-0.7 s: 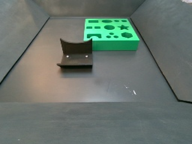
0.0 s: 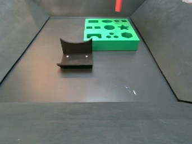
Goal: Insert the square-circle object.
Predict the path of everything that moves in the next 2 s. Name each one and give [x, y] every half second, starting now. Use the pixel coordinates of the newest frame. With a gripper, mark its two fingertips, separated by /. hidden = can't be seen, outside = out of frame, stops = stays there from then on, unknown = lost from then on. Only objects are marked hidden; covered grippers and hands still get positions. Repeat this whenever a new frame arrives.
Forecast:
red square-circle peg: [119, 5] [119, 7] [119, 8] [120, 8] [122, 9]
robot gripper: outside [124, 1]/[117, 1] [124, 3]/[118, 3] [124, 5]/[119, 5] [126, 8]/[122, 7]

